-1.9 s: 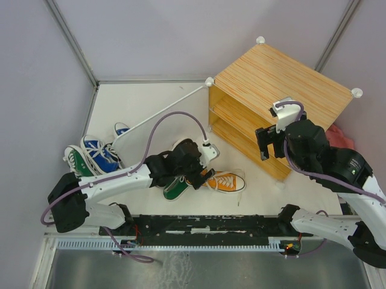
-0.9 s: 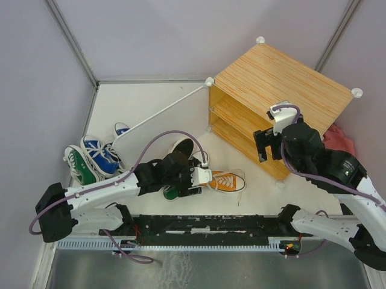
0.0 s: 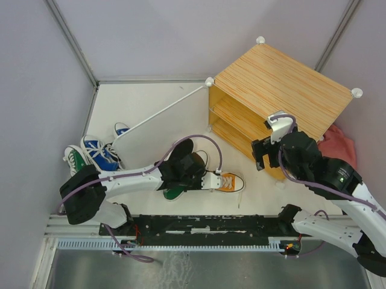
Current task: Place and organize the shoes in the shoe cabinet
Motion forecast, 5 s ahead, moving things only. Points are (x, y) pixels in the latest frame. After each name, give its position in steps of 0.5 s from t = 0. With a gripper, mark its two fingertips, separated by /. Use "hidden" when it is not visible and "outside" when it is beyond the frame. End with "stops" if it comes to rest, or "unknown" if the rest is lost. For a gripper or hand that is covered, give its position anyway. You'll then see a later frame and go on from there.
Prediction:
orange sneaker: (218, 181) (217, 171) (221, 151) (218, 142) (233, 121) hidden hidden hidden hidden hidden hidden
robot's left gripper: (198, 181)/(198, 185) (200, 180)/(200, 180) (209, 162)/(209, 162) (202, 158)/(202, 158) (215, 139)/(215, 139) (225, 122)/(225, 122) (228, 110)/(228, 110) (230, 108)/(231, 109) (225, 102)/(242, 114) (220, 97)/(237, 111) (210, 111)/(227, 123)
robot's right gripper: (254, 152)/(277, 141) (268, 142)/(295, 133) (285, 131)/(315, 123) (279, 131)/(308, 121) (276, 130)/(305, 120) (281, 130)/(310, 121) (283, 131)/(313, 122) (285, 134)/(315, 125) stops

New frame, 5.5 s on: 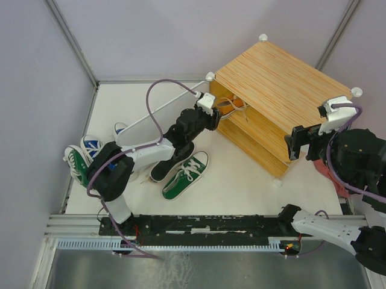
robot's left gripper: (215, 109)/(223, 114) (222, 109)/(222, 109) (225, 102)/(225, 102) (222, 102)/(222, 102) (218, 102)/(220, 103) (207, 102)/(227, 108) (203, 114)/(222, 125) (165, 146)/(185, 153) (158, 158)/(177, 161) (164, 163)/(168, 163) (168, 164)/(168, 164)
robot's right gripper: (286, 135)/(315, 127) (288, 136)/(318, 129) (289, 138)/(319, 130) (287, 140)/(317, 132) (288, 140)/(317, 133) (289, 141)/(319, 133) (288, 142)/(317, 134) (279, 147)/(307, 138) (280, 152)/(307, 143) stops

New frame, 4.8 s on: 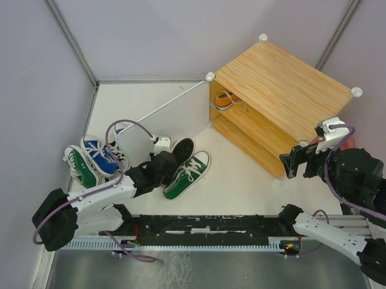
orange sneaker: (175, 161) (175, 168) (174, 169) (174, 169) (174, 169) (174, 170) (176, 168) (185, 153) (213, 144) (225, 106) (213, 108)
robot's left gripper: (167, 163)/(167, 163) (174, 157)/(174, 157) (189, 165)/(203, 171) (160, 158)/(181, 162) (158, 165)/(176, 168) (159, 171)/(176, 174) (161, 172)/(175, 175) (175, 156)/(188, 159) (204, 147)/(213, 151) (223, 114)/(222, 121) (214, 117)/(201, 131)
robot's right gripper: (280, 154)/(306, 145) (280, 154)/(306, 145) (279, 154)/(305, 146) (278, 156)/(303, 147) (277, 156)/(302, 147) (276, 157)/(301, 148) (278, 156)/(303, 148) (273, 157)/(298, 149) (253, 165)/(272, 152) (233, 163)/(245, 147) (238, 161)/(238, 138)

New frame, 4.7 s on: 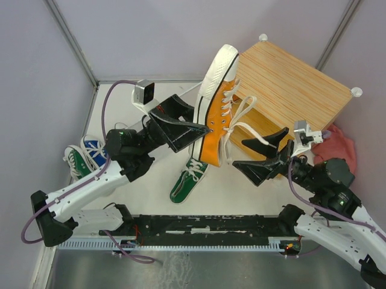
orange sneaker: (215, 106) (211, 110) (215, 114) (218, 114) (224, 117) (218, 126) (211, 135) (217, 131) (223, 127) (234, 124) (246, 121)
robot's left gripper: (218, 115)/(209, 126) (216, 119)/(203, 133) (220, 123)/(207, 135) (222, 123)/(210, 134) (225, 124)/(215, 135) (215, 127)/(212, 142) (170, 121)/(180, 135) (173, 129)/(187, 141) (166, 132)/(178, 147) (166, 135)/(177, 150) (163, 137)/(174, 153)
robot's right gripper: (233, 161)/(241, 141) (229, 155)/(229, 134) (225, 154)/(222, 133) (216, 155)/(212, 135) (203, 156)/(201, 144) (209, 151)/(209, 149) (221, 161)/(225, 159) (226, 166)/(231, 166) (226, 156)/(231, 157) (235, 152)/(240, 154) (236, 148)/(241, 151)

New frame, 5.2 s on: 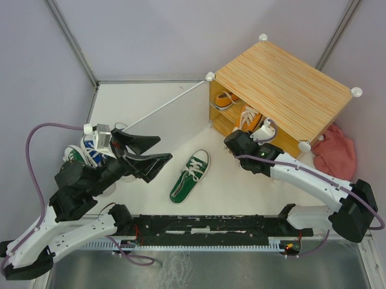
orange sneaker: (250, 120) (253, 121) (253, 125) (249, 124) (246, 123) (246, 124) (244, 127) (232, 130) (226, 132) stops
robot's left gripper: (162, 137)/(173, 153) (162, 138)/(173, 153) (159, 138)/(170, 153) (157, 138)/(168, 154) (156, 138)/(168, 153) (155, 138)/(167, 152) (161, 140)/(174, 153) (169, 140)/(184, 154) (171, 140)/(185, 154) (175, 147)/(189, 160) (171, 149)/(184, 162)
robot's right gripper: (237, 146)/(242, 149) (238, 140)/(245, 146) (238, 135)/(248, 146) (246, 139)/(248, 142) (243, 134)/(254, 145) (239, 136)/(254, 147) (237, 144)/(252, 154) (231, 145)/(248, 149) (227, 161)/(243, 157) (236, 159)/(249, 156) (242, 155)/(248, 153)

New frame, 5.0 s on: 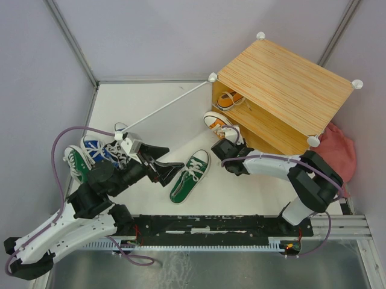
orange sneaker: (226, 132) (218, 145) (200, 167) (200, 168) (199, 168) (205, 160) (224, 125) (242, 123) (257, 117) (259, 112) (260, 105)
robot's left gripper: (171, 149)/(184, 162) (166, 149)/(180, 163) (164, 149)/(178, 162) (164, 151)/(178, 163) (165, 152)/(180, 164) (167, 153)/(182, 165) (169, 155)/(182, 169) (167, 157)/(178, 174) (169, 162)/(178, 181) (168, 165)/(176, 184) (166, 165)/(175, 183)
robot's right gripper: (242, 155)/(248, 154) (240, 160)/(240, 160) (222, 186)/(236, 185) (224, 188)/(238, 181) (216, 187)/(225, 181) (226, 175)/(226, 175) (238, 151)/(238, 151) (252, 151)/(252, 151) (260, 140)/(260, 140) (254, 135)/(254, 135) (244, 124)/(255, 133)

